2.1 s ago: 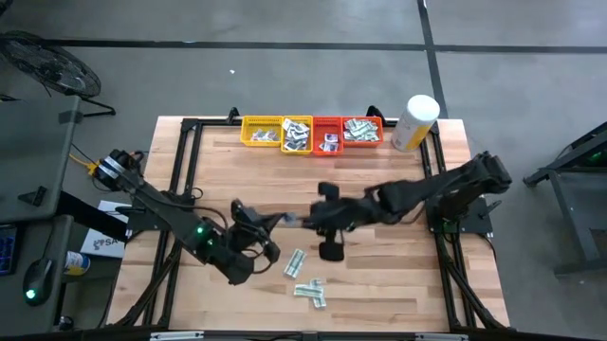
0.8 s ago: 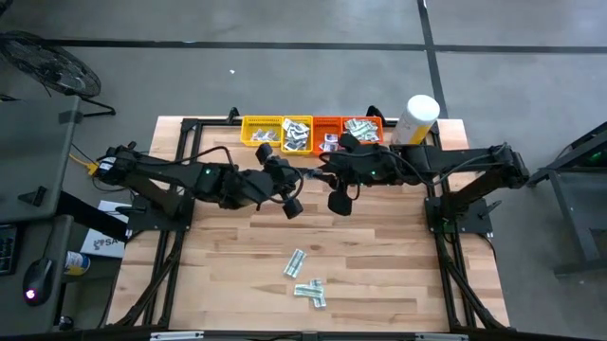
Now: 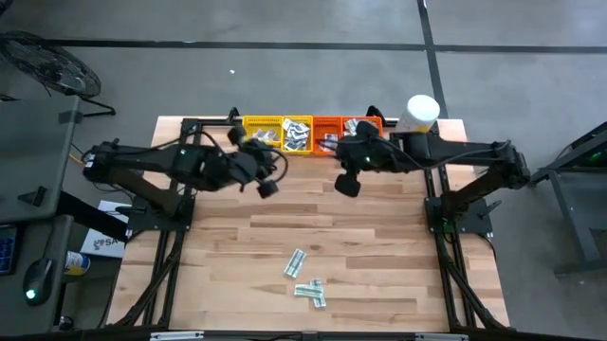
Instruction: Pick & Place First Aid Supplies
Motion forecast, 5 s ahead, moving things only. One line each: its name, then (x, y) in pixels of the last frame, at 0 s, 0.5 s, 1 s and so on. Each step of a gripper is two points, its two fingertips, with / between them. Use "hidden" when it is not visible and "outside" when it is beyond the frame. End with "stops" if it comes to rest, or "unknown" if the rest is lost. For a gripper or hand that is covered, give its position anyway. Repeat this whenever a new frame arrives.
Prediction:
robot's left gripper: (276, 146)/(281, 155) (257, 153)/(260, 161) (261, 172)/(264, 178) (263, 180)/(265, 186) (264, 182)/(265, 188) (263, 183)/(265, 188) (263, 185)/(266, 190) (265, 197)/(268, 202) (263, 211)/(265, 217) (260, 223)/(261, 230) (246, 217)/(244, 224)
robot's right gripper: (334, 158)/(334, 158) (339, 133)/(339, 133) (330, 130)/(330, 130) (330, 132)/(330, 132) (325, 135)/(329, 131) (313, 171)/(316, 165) (306, 205)/(308, 198) (307, 237)/(309, 228) (292, 267)/(294, 258) (289, 279)/(291, 273) (286, 283)/(288, 278)

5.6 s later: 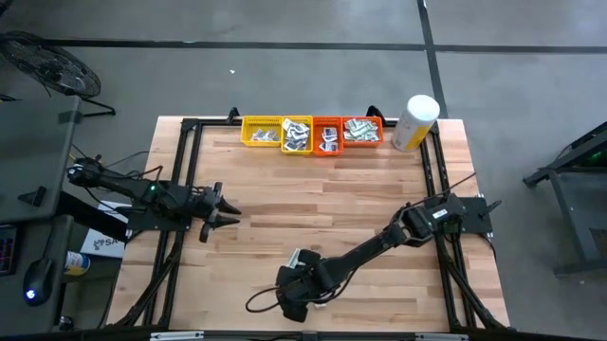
robot's left gripper: (241, 214)/(239, 221) (241, 212)/(240, 219) (243, 206)/(242, 213) (244, 203)/(242, 210) (243, 205)/(242, 211) (240, 203)/(239, 210) stops
robot's right gripper: (292, 288)/(294, 280) (289, 281)/(293, 267) (291, 282)/(295, 268) (292, 280)/(297, 267) (290, 280)/(294, 266) (289, 278)/(294, 265) (291, 275)/(296, 264) (293, 268)/(294, 266) (311, 259)/(311, 259) (323, 198)/(323, 198) (339, 150)/(339, 150)

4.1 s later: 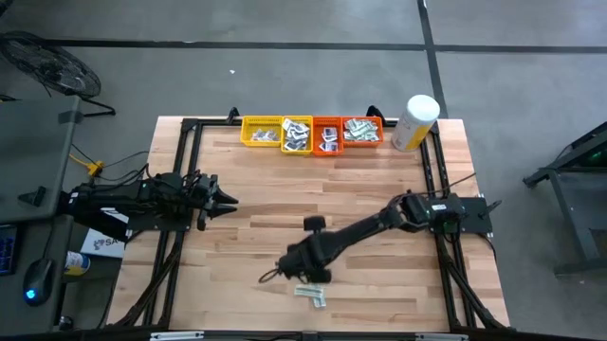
robot's right gripper: (316, 248)/(316, 247) (325, 185)/(325, 185) (341, 144)/(341, 144) (355, 124)/(355, 124) (363, 129)/(363, 129) (362, 132)/(363, 128) (357, 134)/(361, 125) (337, 160)/(342, 151) (321, 214)/(325, 204) (311, 271)/(311, 257) (302, 296)/(303, 284)

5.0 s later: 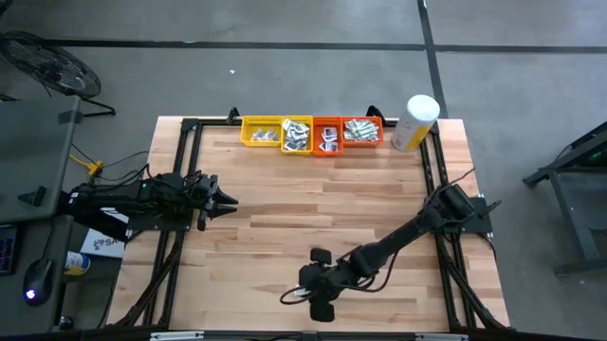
wrapped adhesive bandage: (308, 291) (308, 291) (308, 291) (308, 291) (306, 291) hidden hidden hidden hidden hidden (359, 132)
robot's right gripper: (302, 296)/(303, 284) (304, 296)/(302, 284) (302, 291)/(300, 279) (303, 293)/(299, 281) (303, 292)/(302, 287) (300, 286)/(300, 286) (295, 266)/(295, 266) (327, 203)/(327, 203) (356, 152)/(356, 152) (362, 124)/(362, 124) (364, 121)/(364, 121)

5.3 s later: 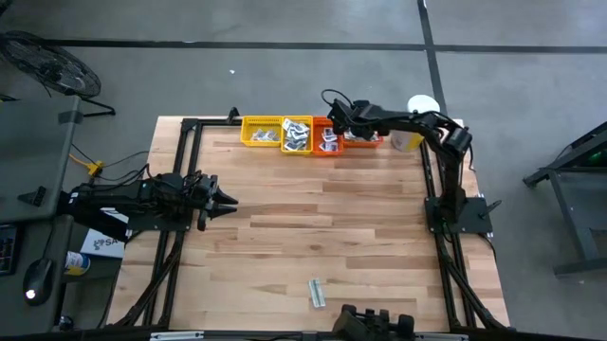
robot's right gripper: (364, 125)/(364, 125) (365, 127)/(365, 127) (364, 125)/(364, 125) (359, 125)/(365, 125) (355, 120)/(366, 118) (330, 154)/(337, 147) (319, 215)/(324, 204) (313, 263)/(311, 250) (313, 282)/(310, 270) (317, 287)/(313, 275) (320, 288)/(317, 279)

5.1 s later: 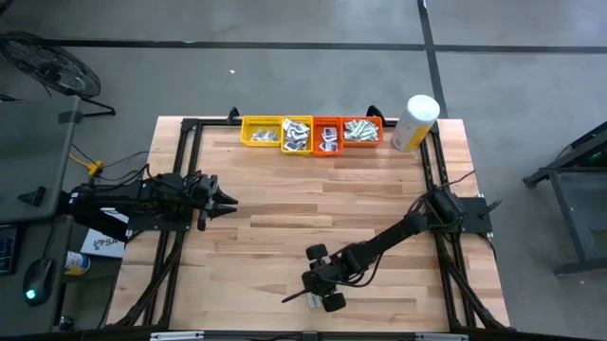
wrapped adhesive bandage: (314, 293) (311, 290) (310, 287) hidden hidden hidden (363, 132) hidden hidden (359, 133) (359, 133)
robot's right gripper: (320, 288)/(317, 279) (317, 286)/(316, 281) (313, 279)/(313, 279) (317, 244)/(317, 244) (345, 199)/(345, 199) (358, 153)/(358, 153) (360, 129)/(360, 129) (364, 127)/(364, 127) (364, 137)/(365, 137) (359, 127)/(367, 127) (341, 121)/(349, 121)

